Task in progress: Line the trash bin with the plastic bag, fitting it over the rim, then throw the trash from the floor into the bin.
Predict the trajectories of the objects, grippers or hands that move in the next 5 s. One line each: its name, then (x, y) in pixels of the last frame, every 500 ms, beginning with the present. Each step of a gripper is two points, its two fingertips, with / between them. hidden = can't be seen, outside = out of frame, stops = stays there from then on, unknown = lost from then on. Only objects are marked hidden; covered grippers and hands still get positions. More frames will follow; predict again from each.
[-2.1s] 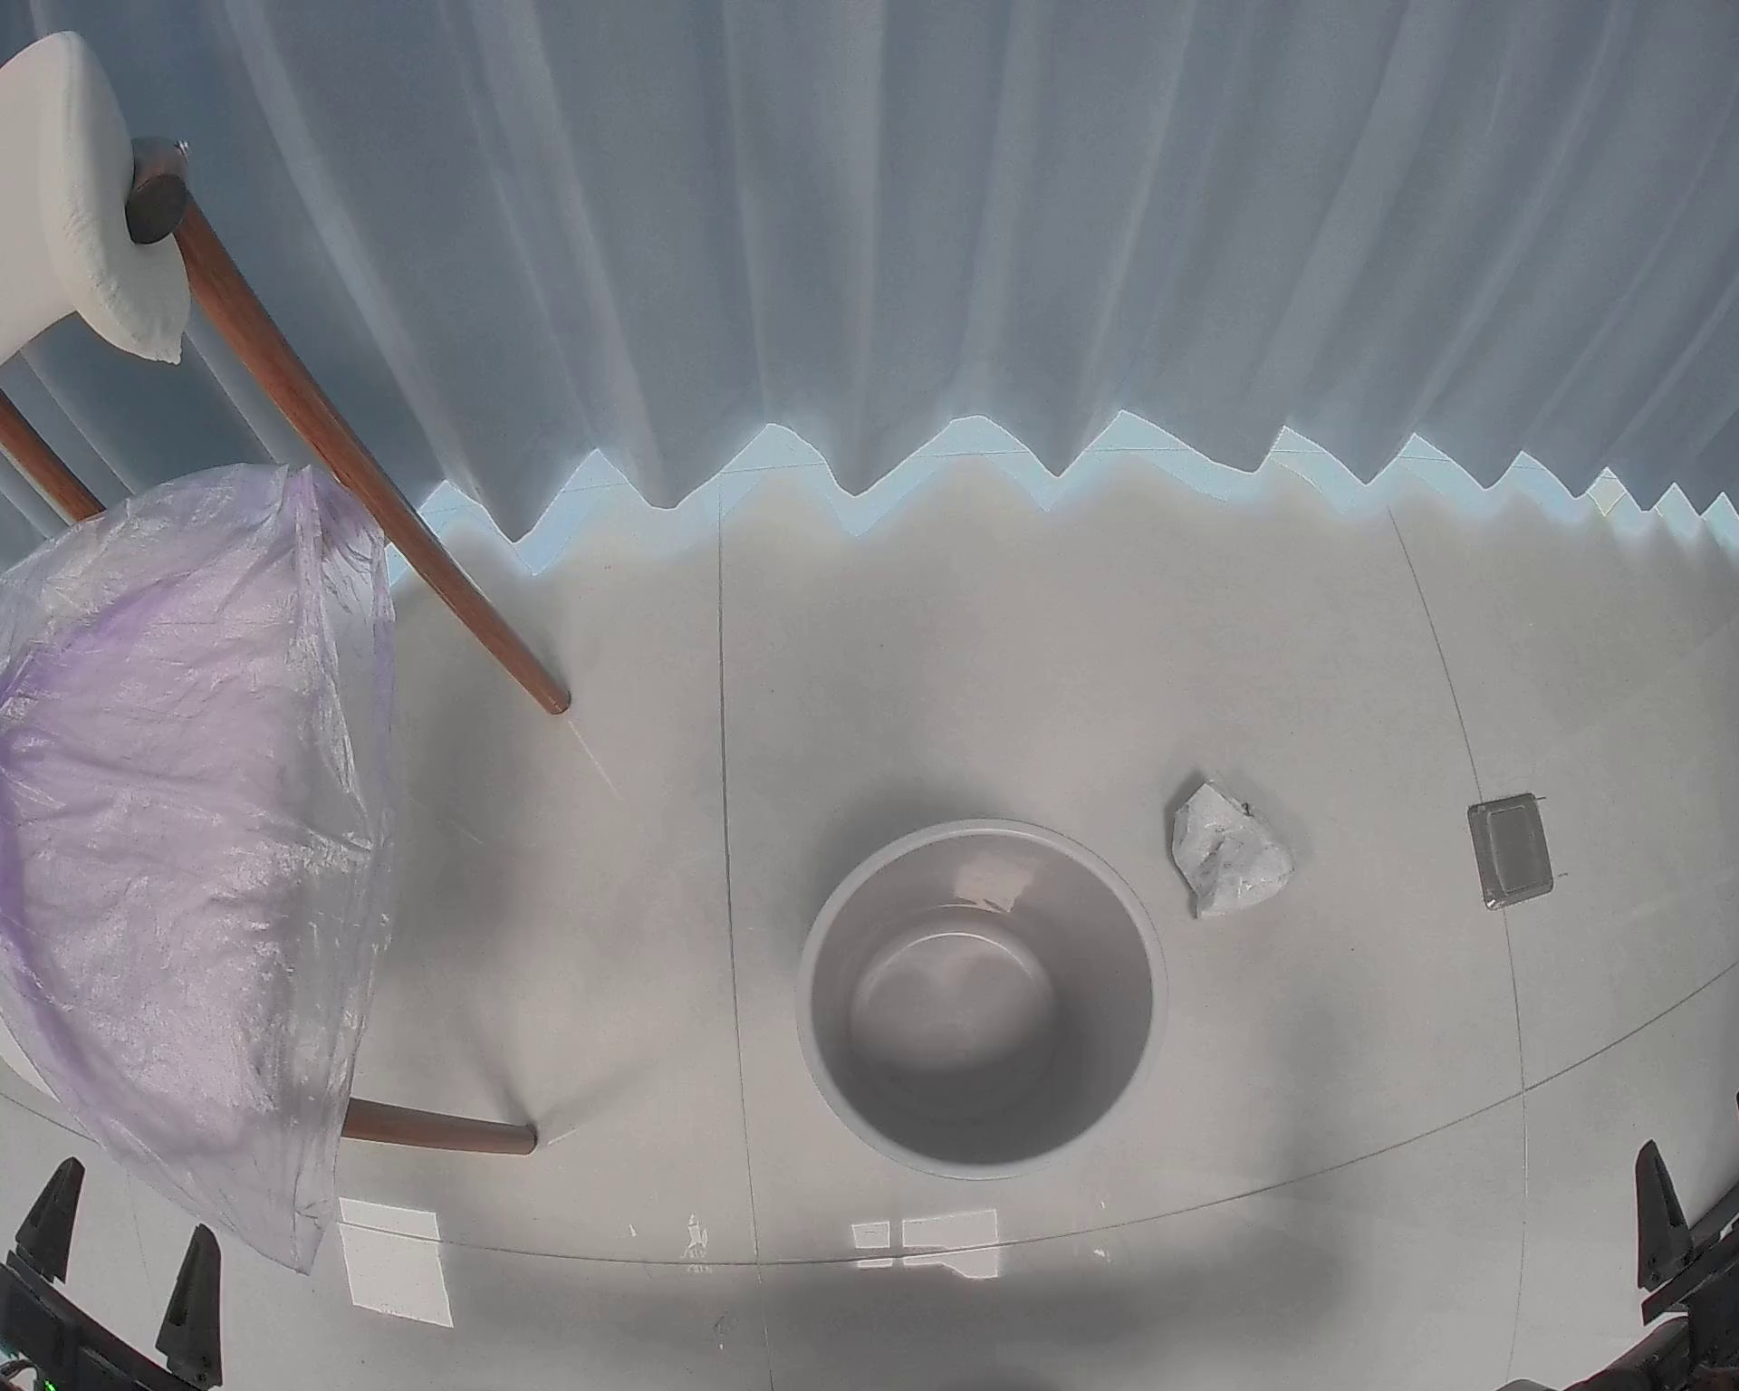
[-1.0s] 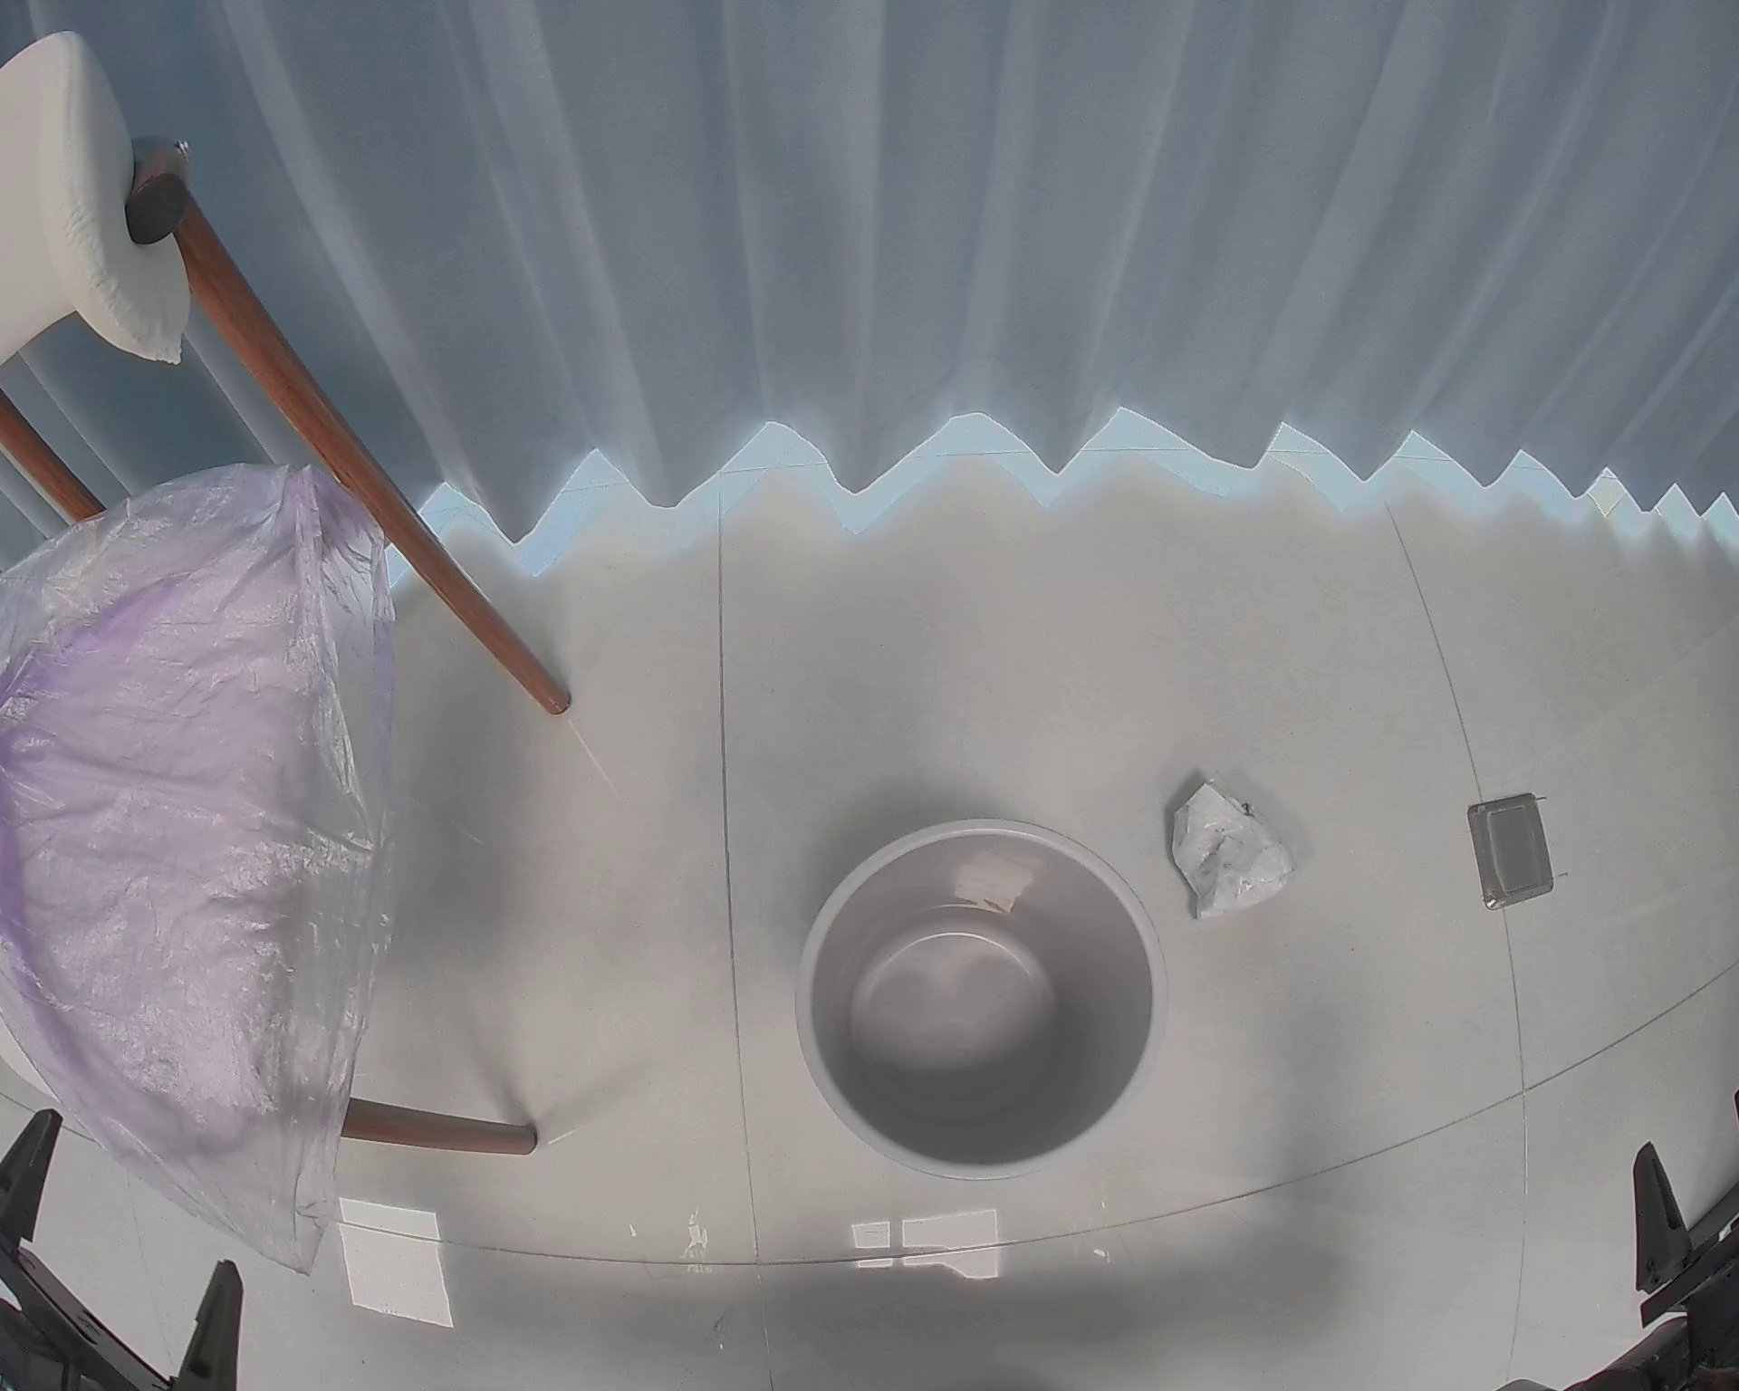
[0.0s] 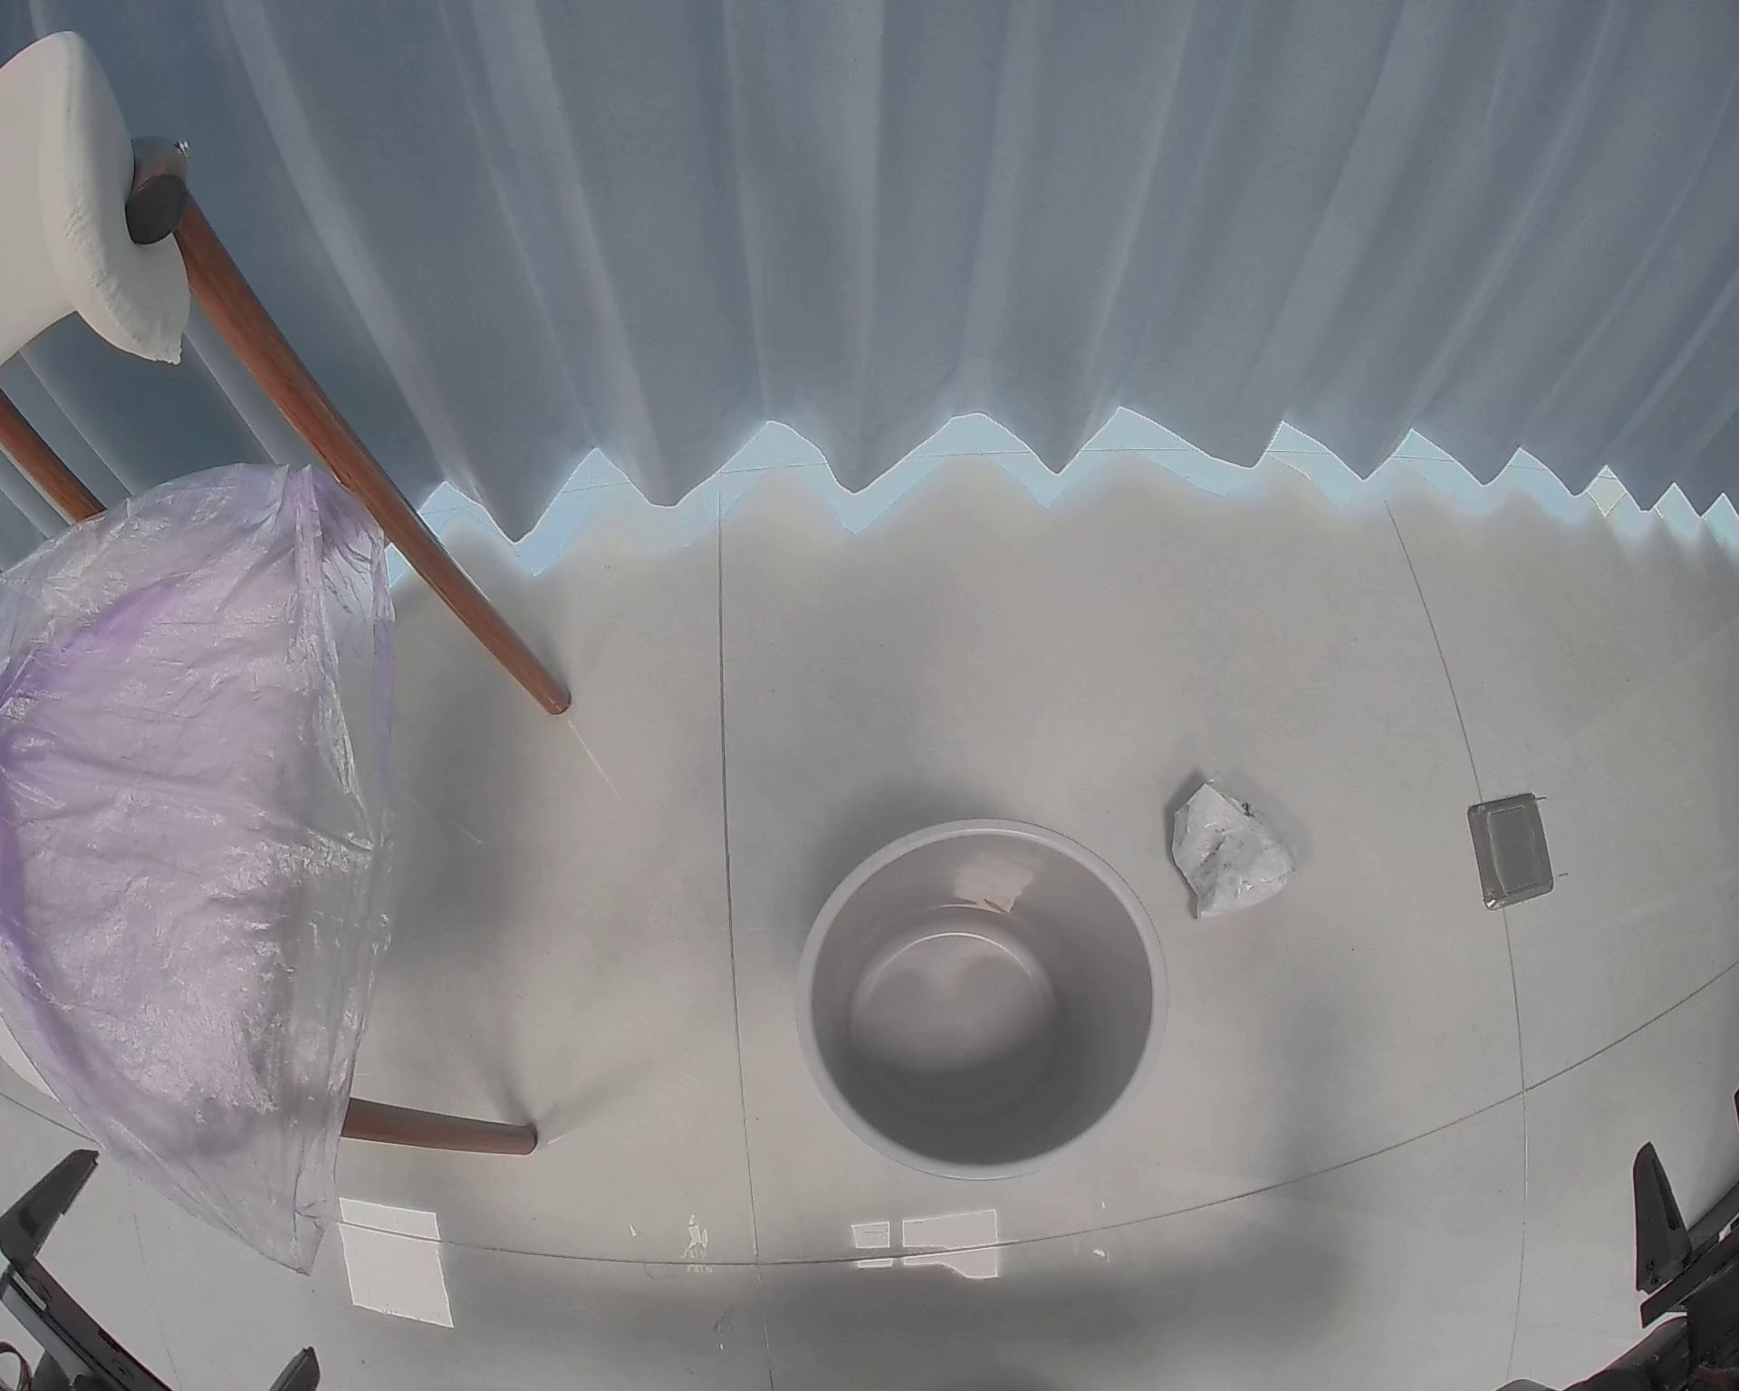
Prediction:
robot's left gripper: (97, 1161)/(307, 1352) outside/(215, 1338) outside/(57, 1192) outside outside outside/(84, 899) (95, 532)/(195, 929) (161, 631)/(282, 1071) (316, 769)/(534, 1280) (224, 750)/(436, 1070) (129, 748)/(321, 897)

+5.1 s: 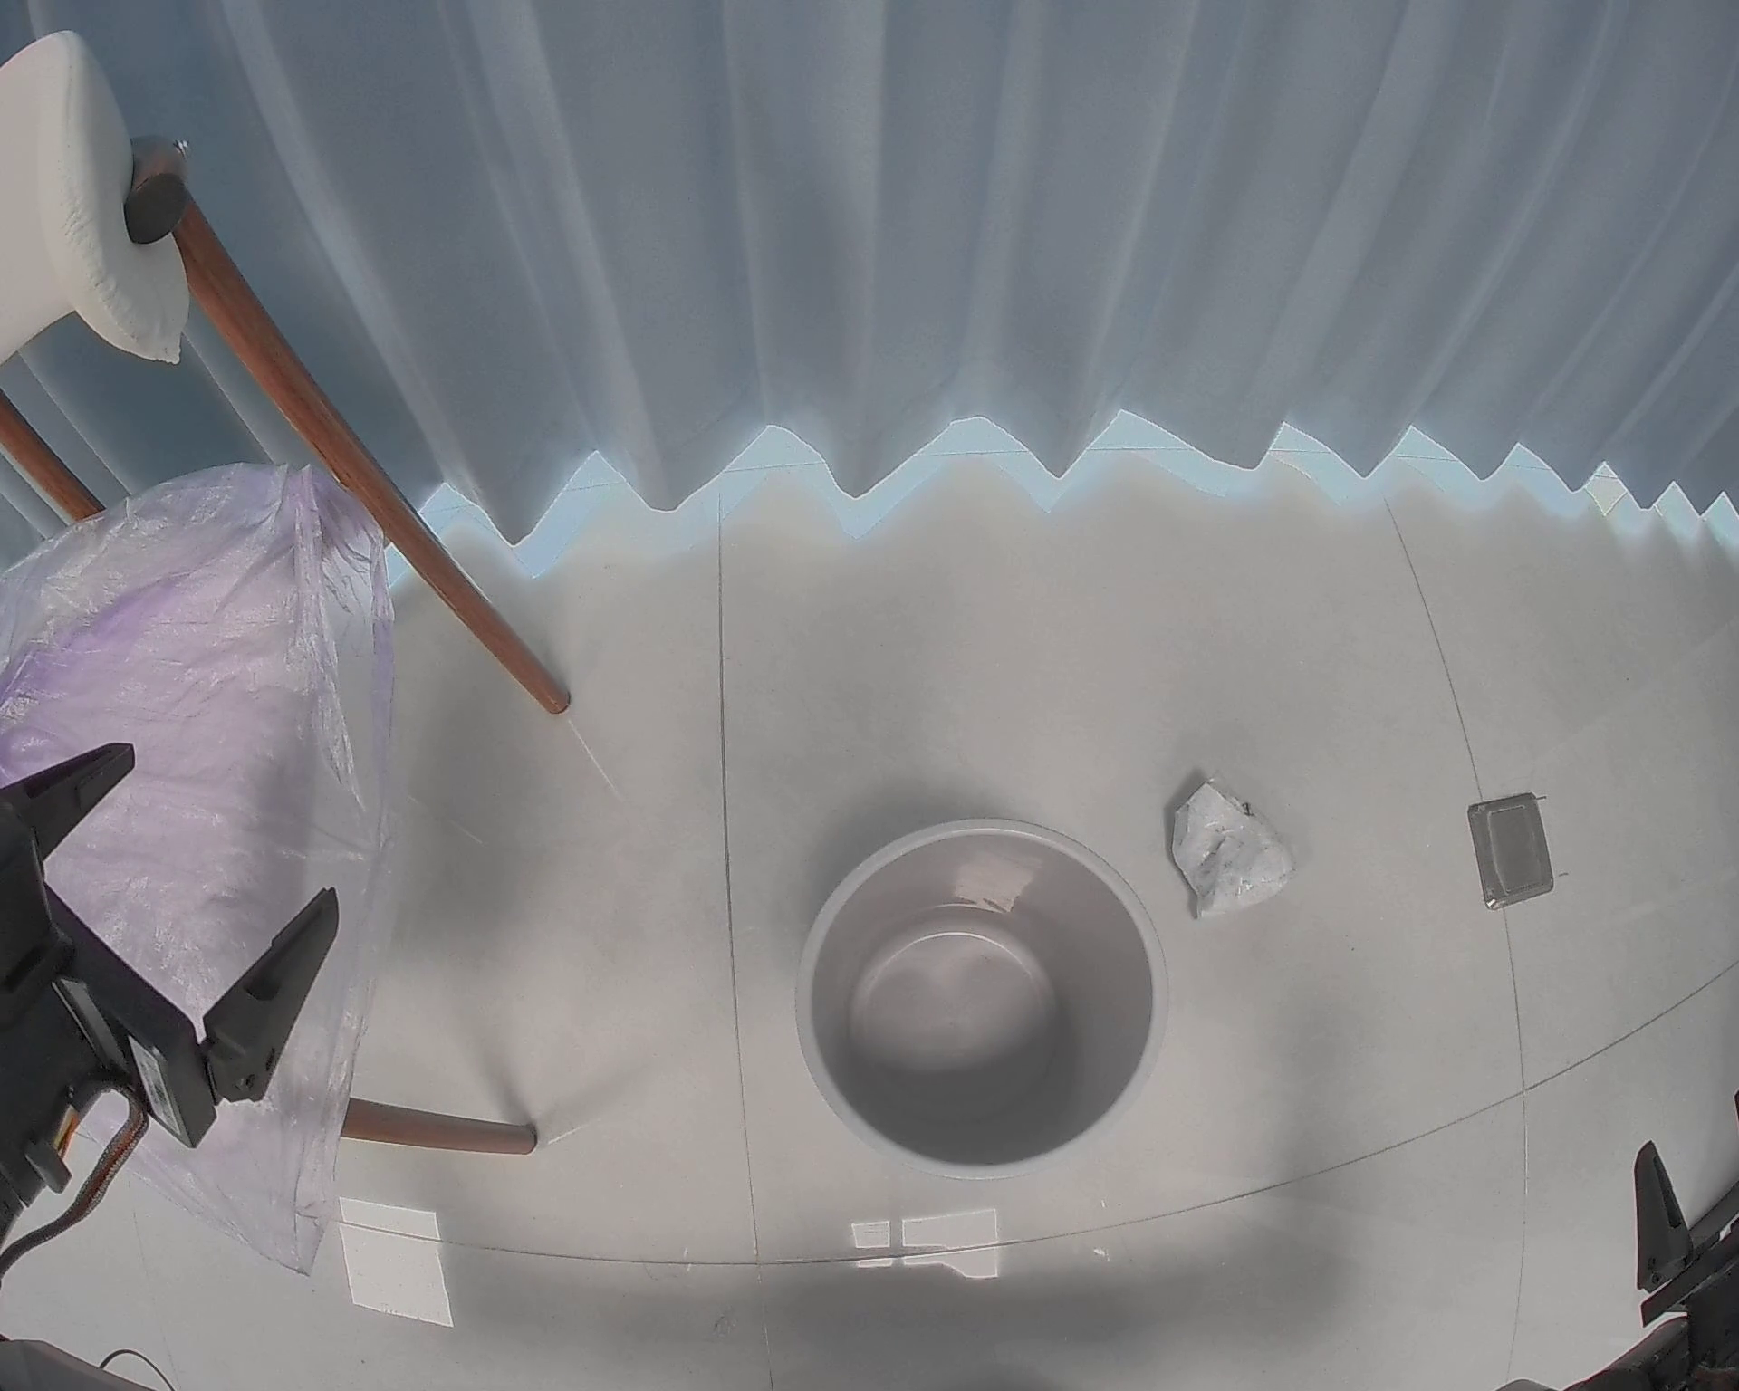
purple plastic bag: (179, 842) (179, 842) (179, 842) (179, 842) (179, 842) (179, 842) (178, 842) (178, 840) (179, 832) (174, 811) (158, 801)
robot's left gripper: (131, 760)/(322, 904) (145, 779)/(331, 913) (236, 672)/(431, 794) (319, 655)/(497, 783) (362, 724)/(516, 852) (334, 781)/(470, 908) (291, 773)/(423, 891) (333, 820)/(370, 854) (332, 801)/(340, 808) (339, 730)/(348, 735) (259, 709)/(268, 713)

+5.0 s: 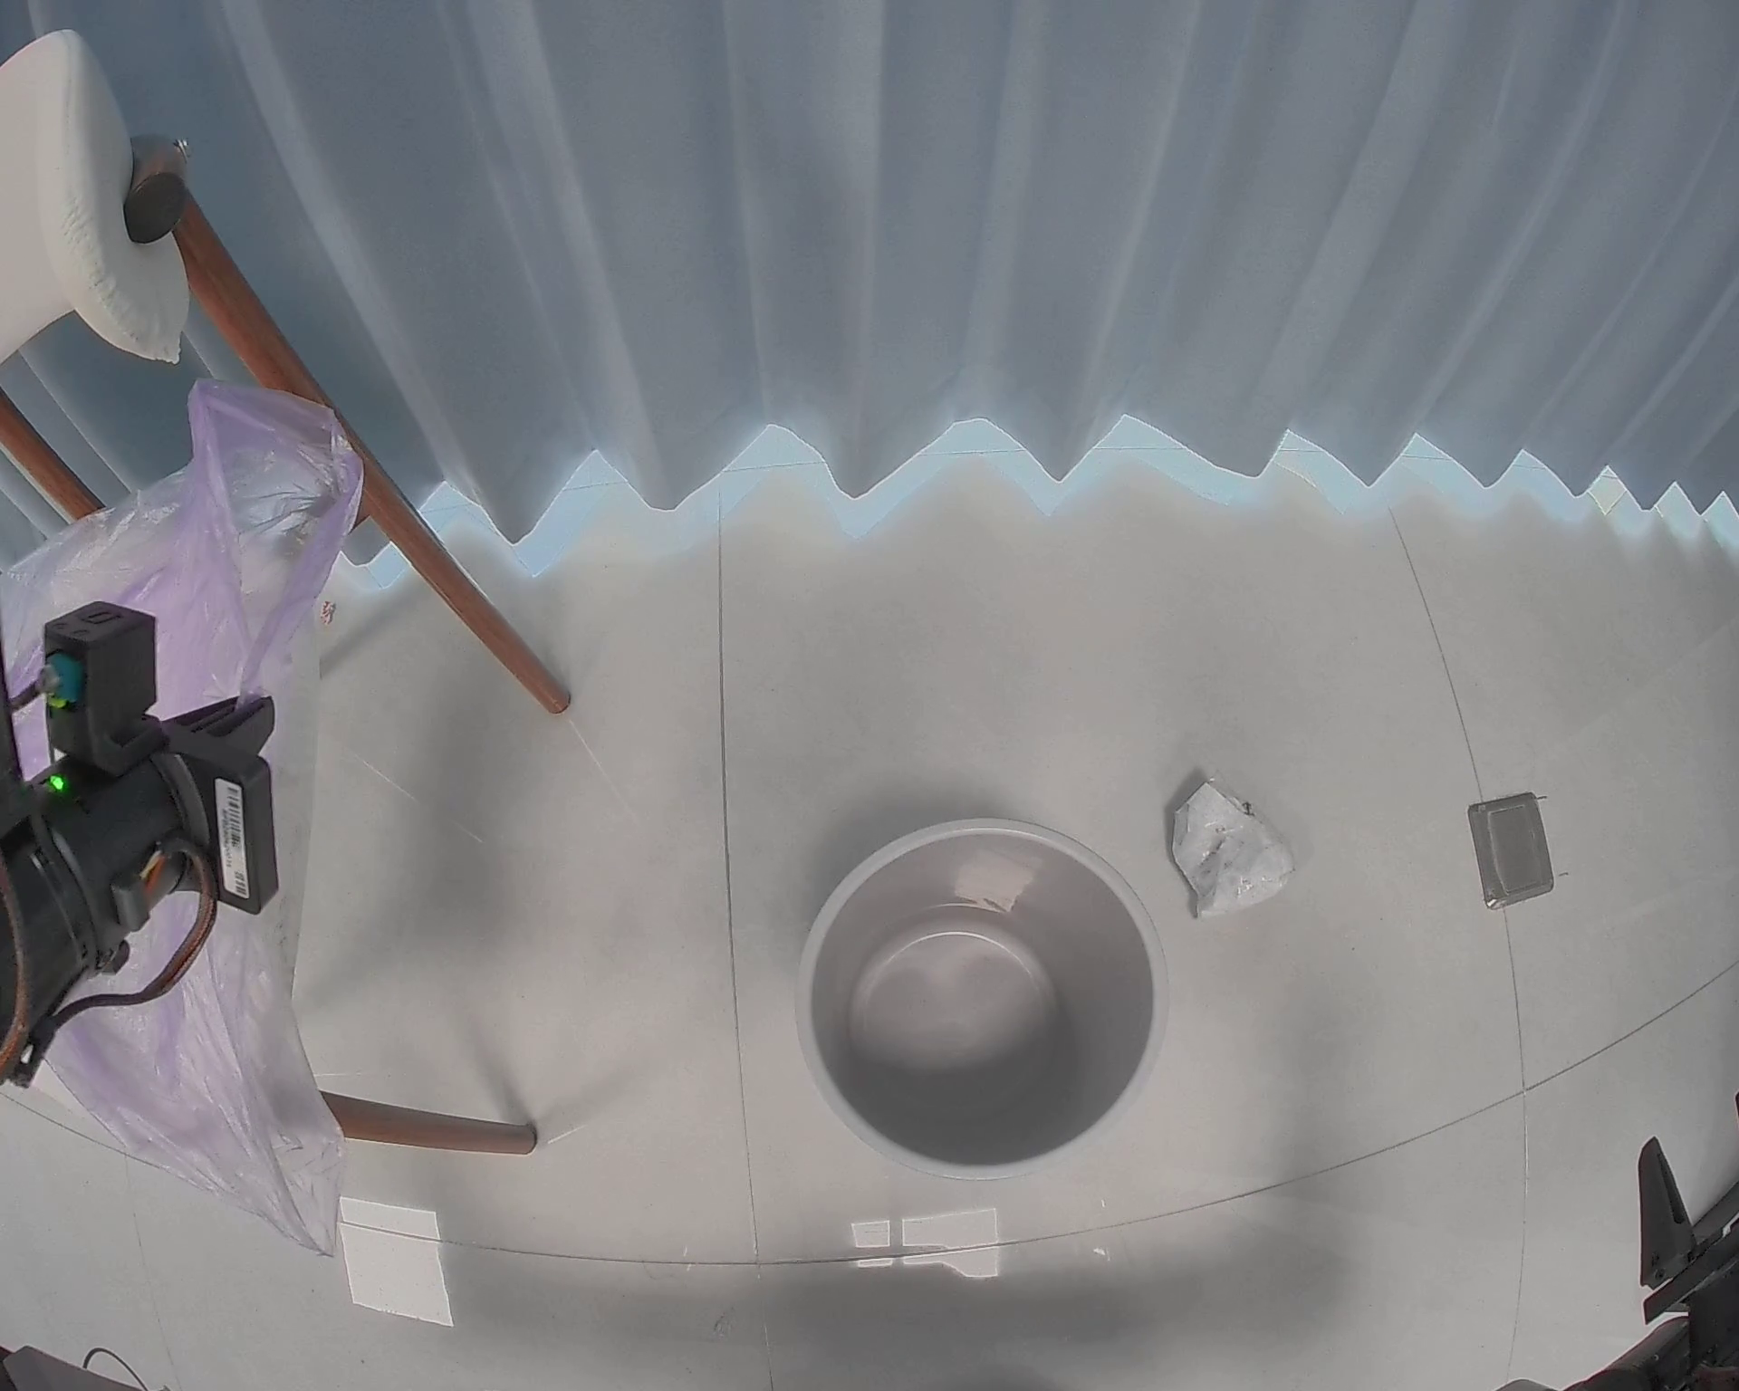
purple plastic bag: (158, 801) (169, 815) (226, 812) (284, 808) (327, 822) (361, 848) (422, 829) (525, 829) (663, 854) (811, 885) (959, 916)
robot's left gripper: (259, 709)/(268, 713) (254, 746)/(261, 747) (279, 772)/(287, 774) (441, 696)/(450, 701) (543, 849)/(551, 857) (579, 780)/(587, 787) (670, 739)/(679, 746) (839, 706)/(848, 713) (993, 784)/(1002, 793) (1155, 817)/(1165, 826) (1232, 824)/(1243, 833)

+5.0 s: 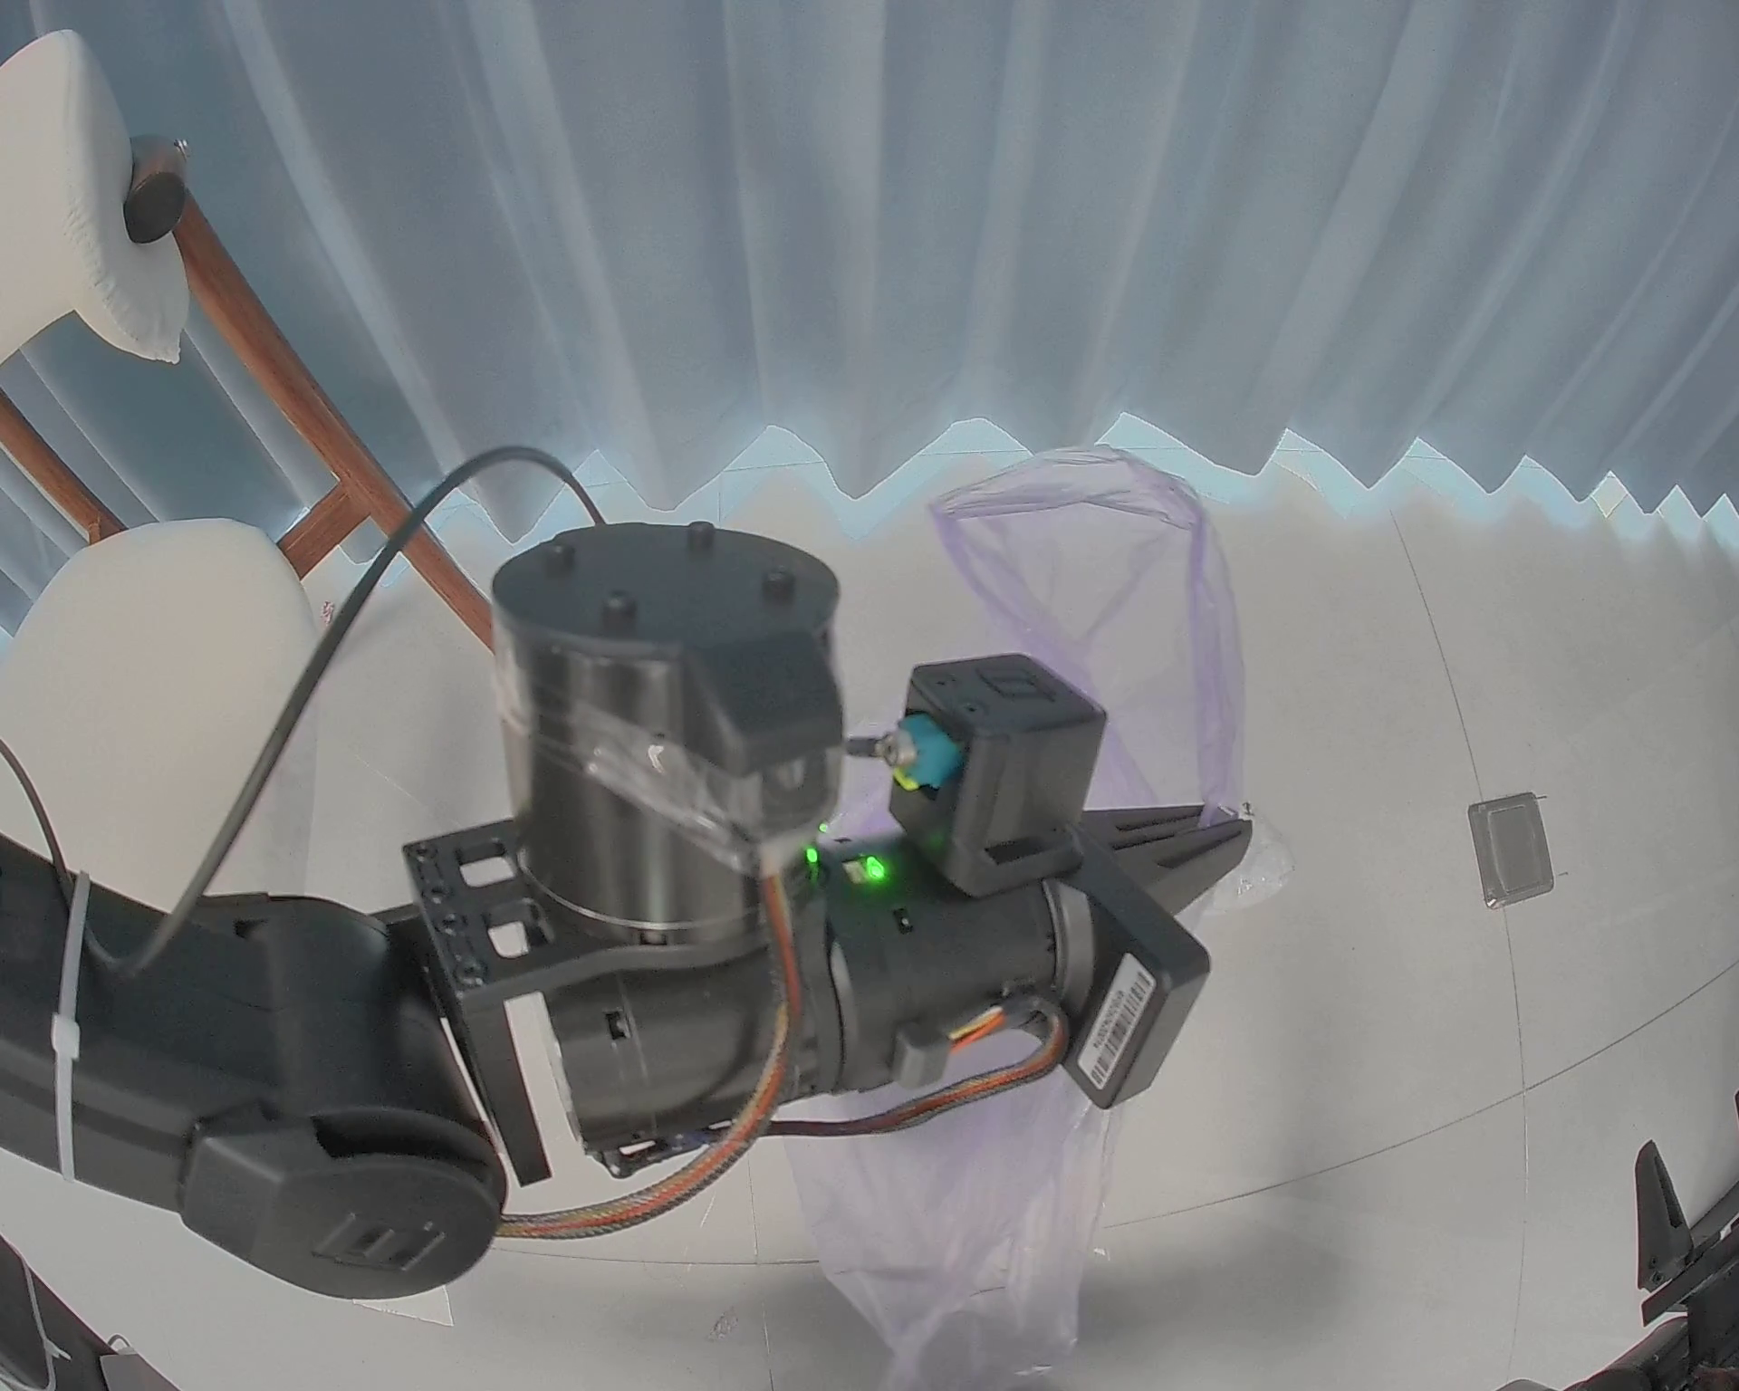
purple plastic bag: (959, 916) (1077, 945) (1155, 978) (1213, 1026) (1250, 1080) (1244, 1109) (1191, 1079) (1110, 1016) (1024, 965) (947, 951) (906, 963)
robot's left gripper: (1232, 824)/(1243, 833) (1347, 908)/(1358, 919) (1430, 993)/(1440, 1004) (1523, 1083)/(1532, 1095) (1523, 1142)/(1531, 1154) (1490, 1172)/(1497, 1184) (1371, 1100)/(1380, 1111) (1084, 886)/(1095, 896) (904, 808)/(915, 816) (818, 719)/(828, 726) (800, 710)/(810, 717)

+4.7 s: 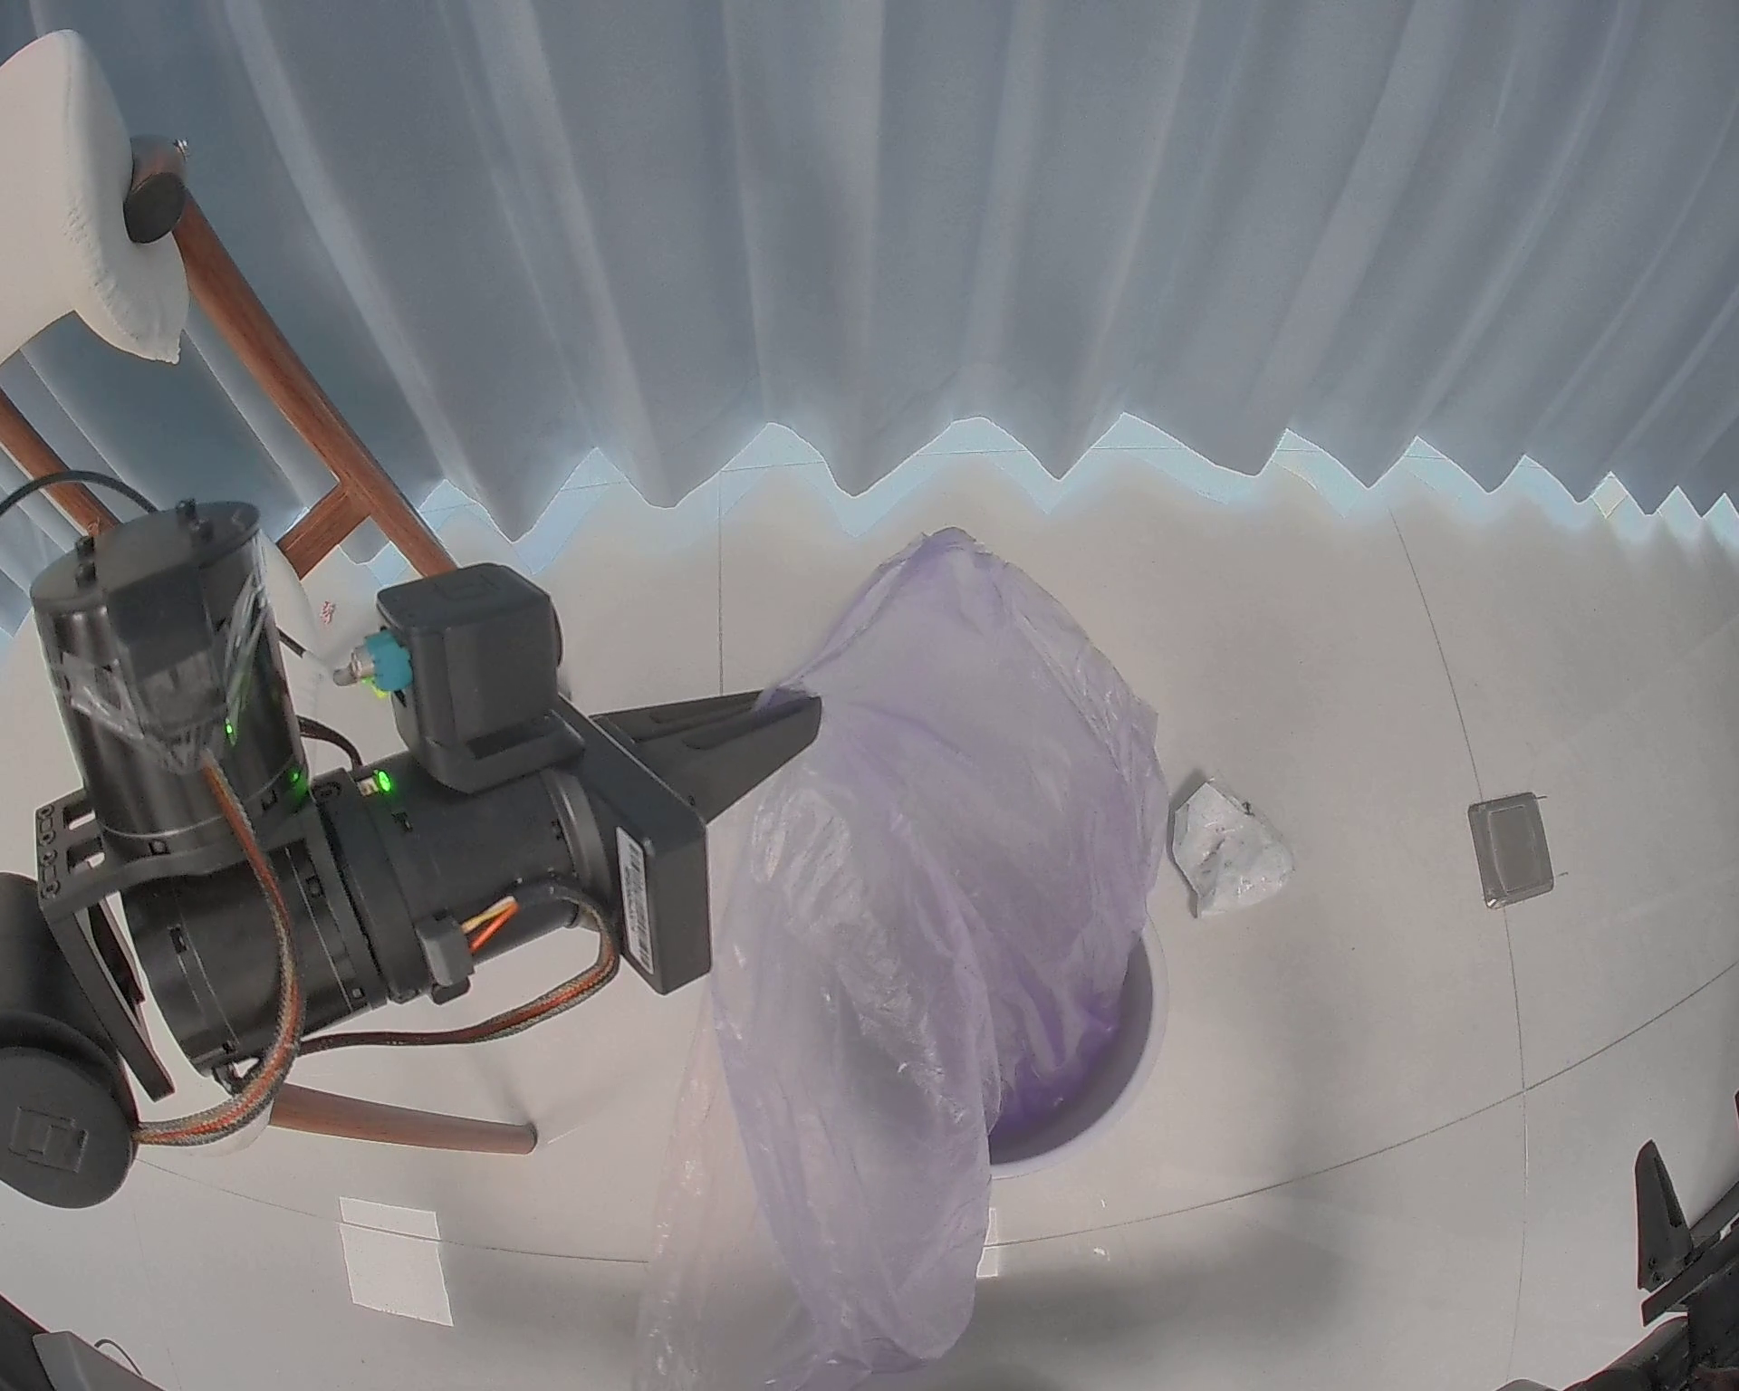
purple plastic bag: (908, 962) (905, 965) (995, 943) (1076, 945) (1049, 945) (1030, 946) (1016, 948) (974, 950) stops
robot's left gripper: (801, 705)/(812, 712) (810, 719)/(821, 726) (871, 751)/(881, 758) (962, 790)/(971, 796) (964, 783)/(973, 788) (926, 777)/(935, 782) (926, 777)/(934, 782) (896, 735)/(905, 739) stops
robot's right gripper: (1650, 1150)/(1737, 1101) (1650, 1150)/(1737, 1101) (1649, 1151)/(1737, 1101) (1650, 1151)/(1737, 1101) (1649, 1151)/outside (1648, 1153)/(1737, 1103) (1645, 1155)/outside (1642, 1158)/(1737, 1098) (1641, 1159)/(1737, 1098) (1702, 1096)/outside (1662, 1110)/outside

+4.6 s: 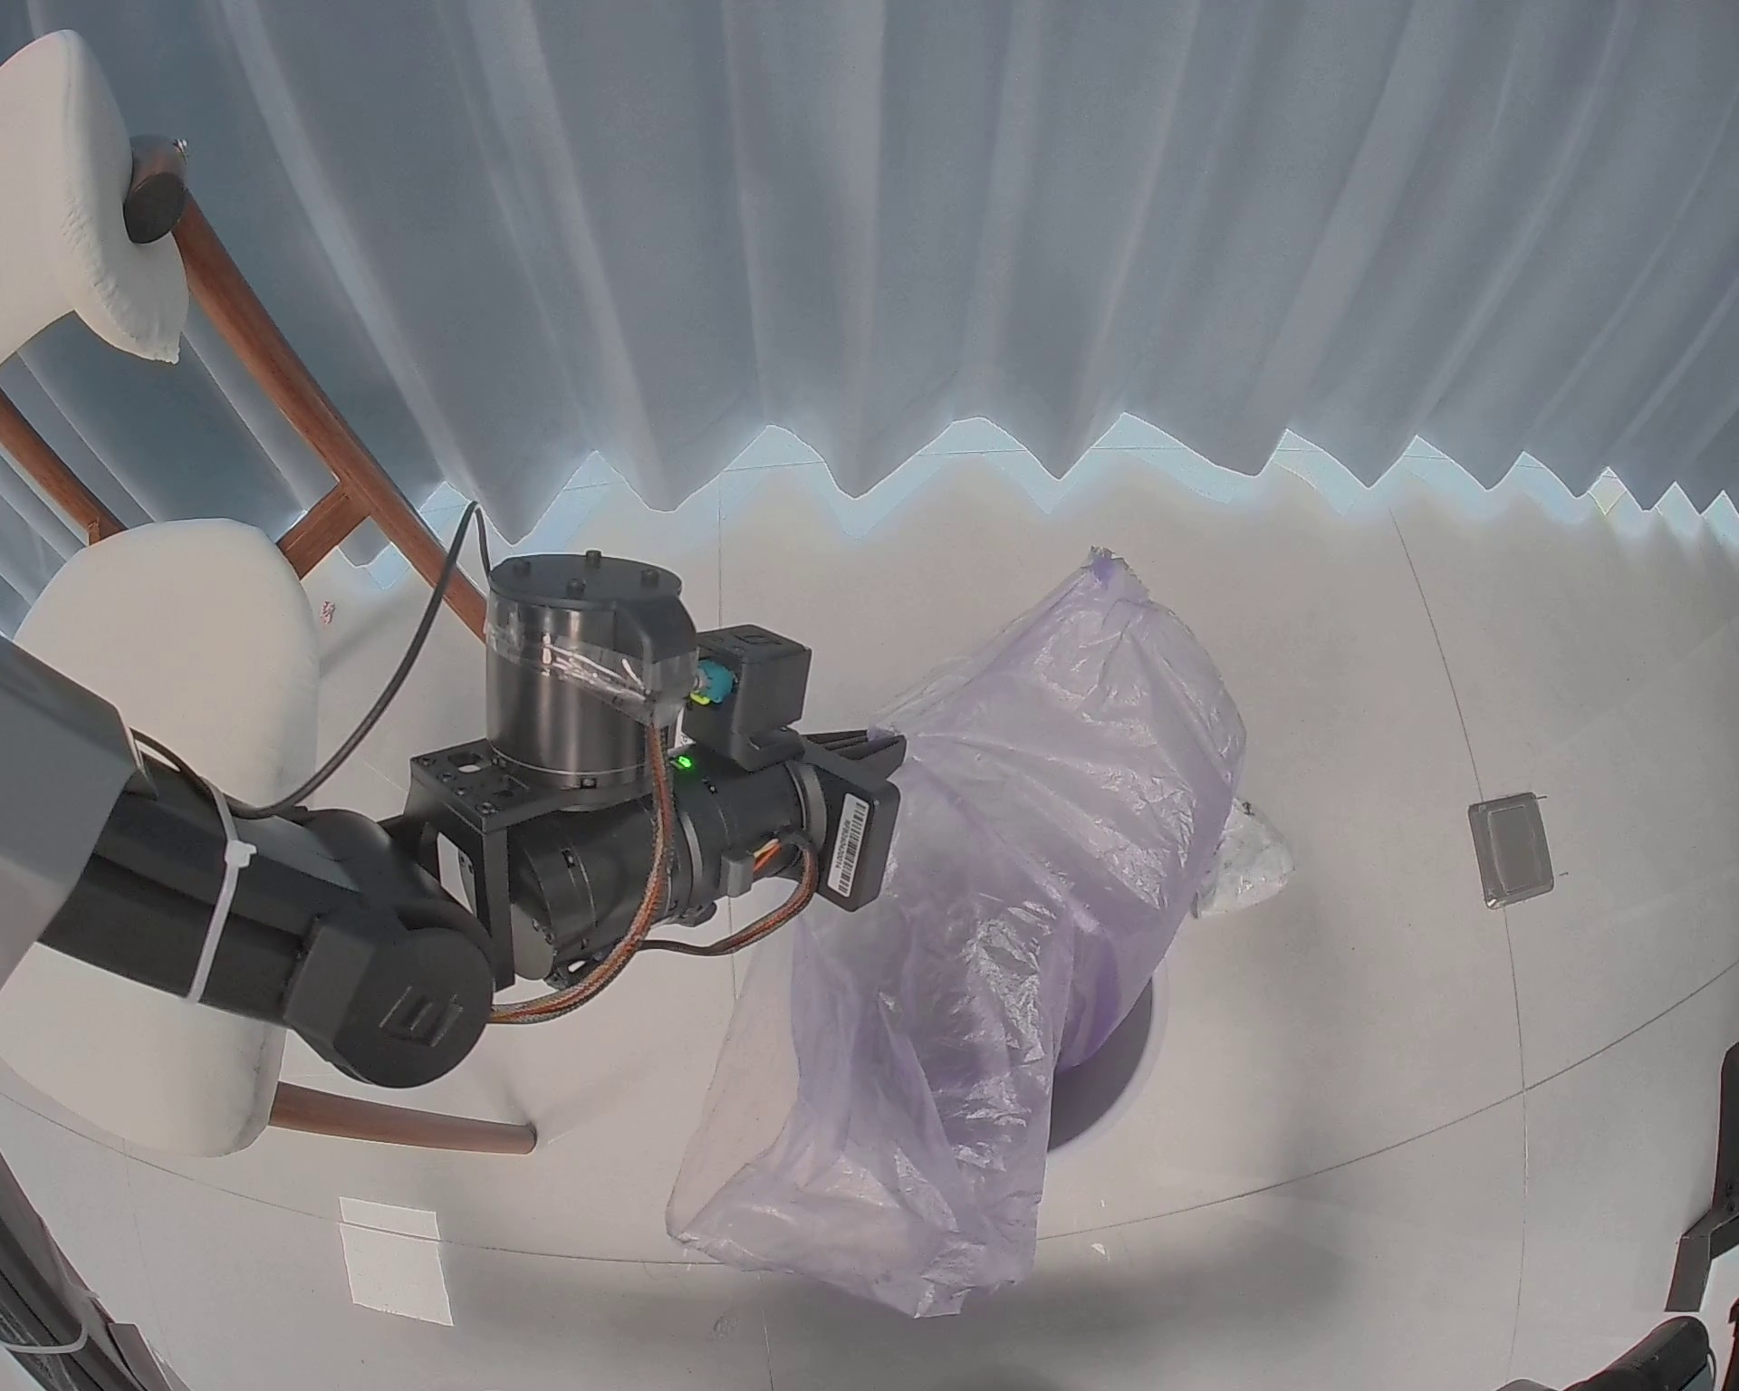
robot's right gripper: (1733, 1057)/outside (1664, 1114)/(1737, 1064) (1630, 1110)/(1690, 1062) (1525, 1127)/(1589, 1075) (1391, 1298)/(1469, 1189) outside/(1410, 1302) outside/(1327, 1334) outside/(1234, 1320) outside/(1162, 1315) (1064, 1364)/(1069, 1356) (978, 1298)/(984, 1291)

